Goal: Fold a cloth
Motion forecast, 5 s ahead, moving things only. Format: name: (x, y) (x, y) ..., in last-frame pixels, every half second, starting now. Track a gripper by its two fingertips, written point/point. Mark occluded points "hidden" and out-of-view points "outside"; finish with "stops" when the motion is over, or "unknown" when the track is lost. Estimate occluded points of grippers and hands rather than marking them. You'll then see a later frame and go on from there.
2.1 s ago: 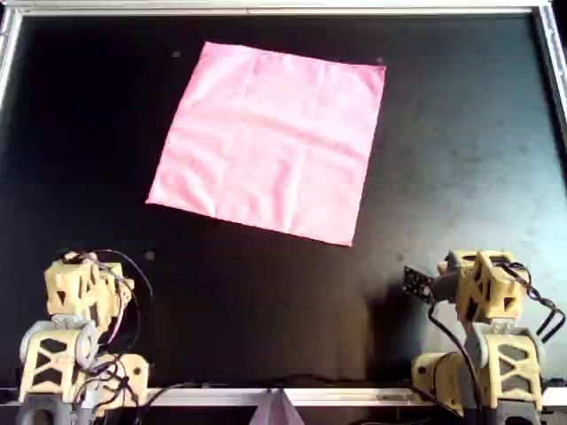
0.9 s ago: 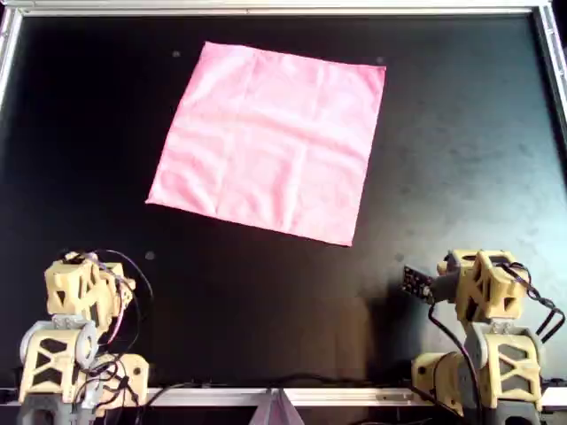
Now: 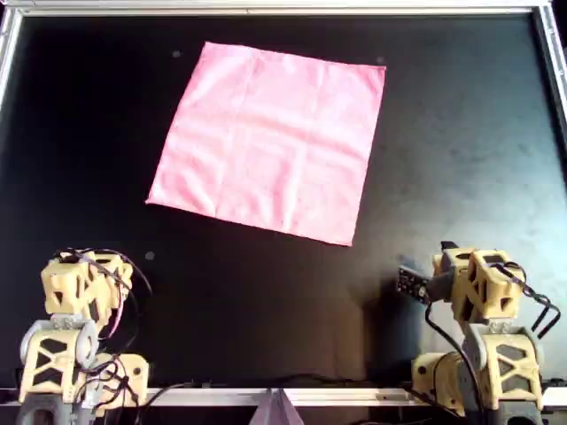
left gripper: (114, 260)/(106, 259) (117, 256)/(109, 255) (124, 253)/(114, 251) (136, 239)/(124, 236) (147, 224)/(134, 220) (151, 214)/(136, 209) (159, 205)/(146, 197) (159, 200)/(154, 196) (165, 209)/(160, 206) (171, 222)/(167, 218) (178, 235)/(174, 231)
right gripper: (443, 243)/(450, 243) (412, 243)/(419, 241) (384, 249)/(390, 244) (365, 246)/(374, 240) (346, 243)/(359, 236) (338, 232)/(352, 226) (342, 231)/(349, 228) (343, 231)/(348, 228) (353, 227)/(357, 224) (365, 221)/(369, 219) (377, 215)/(382, 213)

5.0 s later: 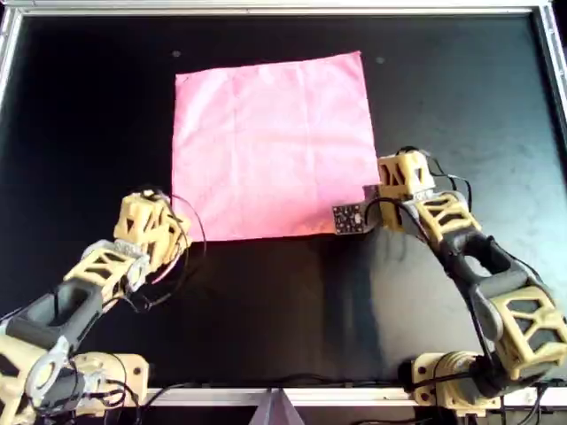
pink cloth: (274, 151) (279, 160) (286, 157) (286, 140) (286, 130) (286, 121) stops
left gripper: (178, 235)/(174, 231) (178, 240)/(173, 236) (183, 213)/(179, 210) (194, 157)/(189, 154) (198, 118)/(193, 115) (194, 98)/(189, 94) (194, 103)/(187, 99) (194, 112)/(181, 106) (195, 118)/(179, 112) (167, 99)/(154, 96) (137, 118)/(124, 116)
right gripper: (377, 215)/(382, 213) (382, 230)/(386, 228) (384, 214)/(389, 212) (378, 157)/(382, 155) (370, 117)/(374, 115) (369, 90)/(374, 88) (369, 86)/(375, 84) (368, 85)/(379, 82) (367, 88)/(380, 84) (409, 87)/(421, 83) (453, 117)/(463, 112)

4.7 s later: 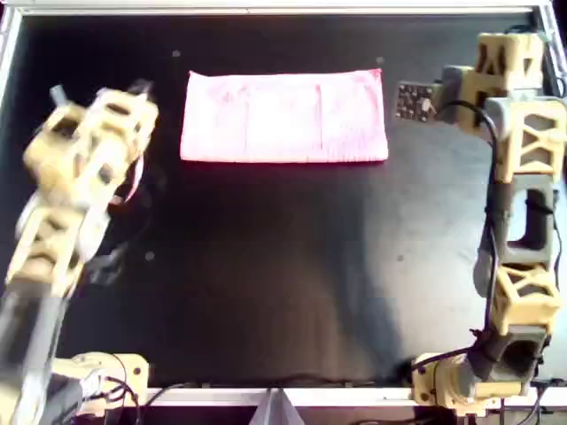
left gripper: (149, 85)/(136, 83) (128, 140)/(117, 138) (125, 189)/(115, 187) (135, 217)/(127, 217) (131, 229)/(123, 229) (132, 239)/(124, 239) (147, 245)/(140, 243) (173, 214)/(162, 209) (190, 173)/(176, 167) (196, 156)/(184, 150) (196, 153)/(187, 148)
right gripper: (438, 85)/(448, 81) (463, 138)/(472, 133) (462, 179)/(470, 175) (437, 198)/(445, 196) (428, 212)/(436, 209) (409, 229)/(417, 225) (393, 213)/(402, 209) (378, 180)/(391, 175) (369, 158)/(384, 153) (366, 146)/(380, 142) (367, 143)/(378, 141)

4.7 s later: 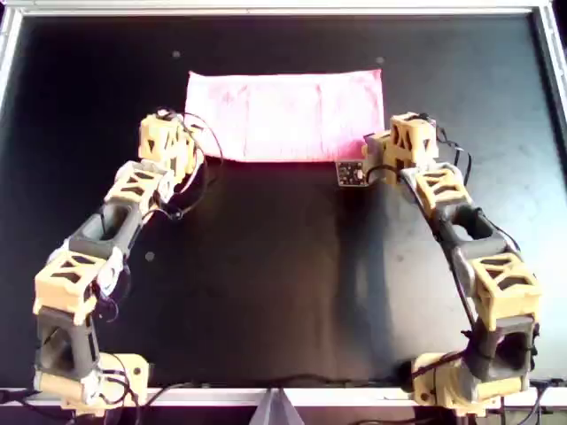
pink cloth: (284, 118) (284, 118) (284, 118) (285, 124) (284, 163) (285, 181) (286, 195) (288, 204) (288, 208) stops
left gripper: (197, 153)/(186, 148) (195, 152)/(187, 148) (193, 151)/(189, 148) (191, 157)/(187, 153) (187, 198)/(183, 195) (184, 215)/(179, 211) (184, 230)/(180, 226) (185, 241)/(181, 237) (183, 242)/(175, 236) (131, 210)/(122, 208) (105, 205)/(97, 205)
right gripper: (365, 143)/(379, 140) (368, 144)/(378, 142) (371, 145)/(377, 143) (372, 151)/(377, 150) (379, 185)/(384, 183) (384, 207)/(389, 205) (387, 223)/(392, 221) (390, 232)/(396, 229) (397, 228)/(408, 223) (414, 215)/(423, 211) (409, 224)/(417, 220)

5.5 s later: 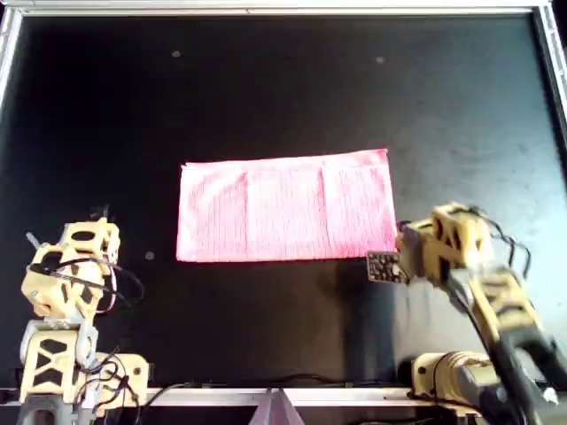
pink cloth: (288, 209) (288, 209) (288, 209) (288, 207) (287, 205) (281, 203) (255, 204) (237, 208) (230, 211) stops
right gripper: (397, 227)/(407, 222) (390, 243)/(403, 236) (382, 231)/(393, 225) (383, 223)/(389, 219) (384, 210)/(390, 207) (369, 197)/(374, 195) (288, 183)/(292, 180) (220, 219)/(223, 215) (194, 236)/(198, 230) (197, 241)/(202, 232) (198, 244)/(203, 232)

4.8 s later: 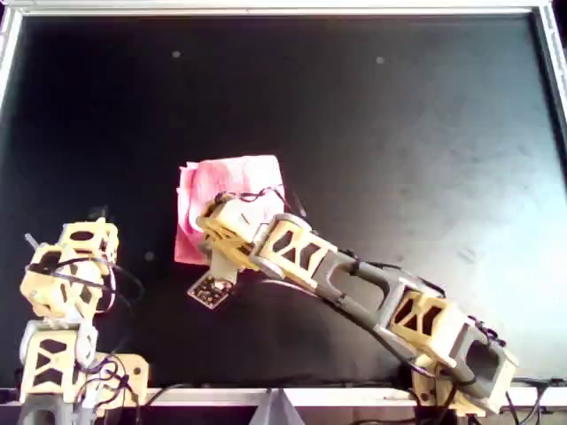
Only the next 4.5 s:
left gripper: (105, 207)/(97, 207) (105, 207)/(97, 207) (105, 207)/(97, 207) (106, 207)/(98, 207) (116, 207)/(108, 206) (118, 215)/(110, 214) (110, 235)/(102, 235) (106, 252)/(98, 252) (107, 262)/(99, 262) (108, 272)/(100, 272)
right gripper: (199, 243)/(204, 234) (197, 245)/(202, 228) (202, 228)/(208, 212) (326, 161)/(334, 147) (389, 194)/(397, 185) (428, 219)/(436, 213) (432, 230)/(440, 226) (434, 240)/(442, 237) (433, 248)/(441, 245) (432, 256)/(439, 253)

